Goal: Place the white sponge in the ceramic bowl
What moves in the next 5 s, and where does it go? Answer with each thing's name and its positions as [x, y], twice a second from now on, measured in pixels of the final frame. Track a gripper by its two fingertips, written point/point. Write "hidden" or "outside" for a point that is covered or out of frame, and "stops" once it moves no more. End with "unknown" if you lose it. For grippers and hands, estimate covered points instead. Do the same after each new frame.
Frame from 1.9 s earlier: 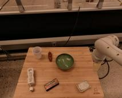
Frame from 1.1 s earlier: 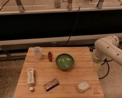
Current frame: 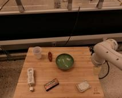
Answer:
robot's right gripper: [94, 74]/[89, 60] [94, 78]/[87, 64] [92, 82]/[84, 68] [90, 85]/[81, 71] [89, 87]/[79, 74] [88, 90]/[79, 76] [87, 91]/[78, 78] [87, 92]/[78, 79] [88, 93]/[78, 80] [86, 91]/[80, 83] [84, 86]/[82, 84]

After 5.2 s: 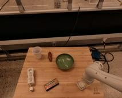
white sponge: [83, 85] [83, 81] [82, 76] [79, 72] [76, 68] [72, 64] [70, 63] [69, 62] stops
robot's right gripper: [83, 85]/[83, 84] [83, 81]/[82, 80] [82, 77]/[81, 76] [80, 73]/[80, 72] [76, 68]/[76, 68] [73, 65]/[73, 64] [70, 63]/[70, 62] [69, 62]/[68, 61] stops

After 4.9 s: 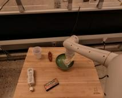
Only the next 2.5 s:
robot's right gripper: [68, 61]/[67, 61] [68, 61]/[67, 60] [69, 61]/[67, 60] [69, 62]/[66, 59] [70, 62]/[66, 59] [72, 63]/[64, 57]

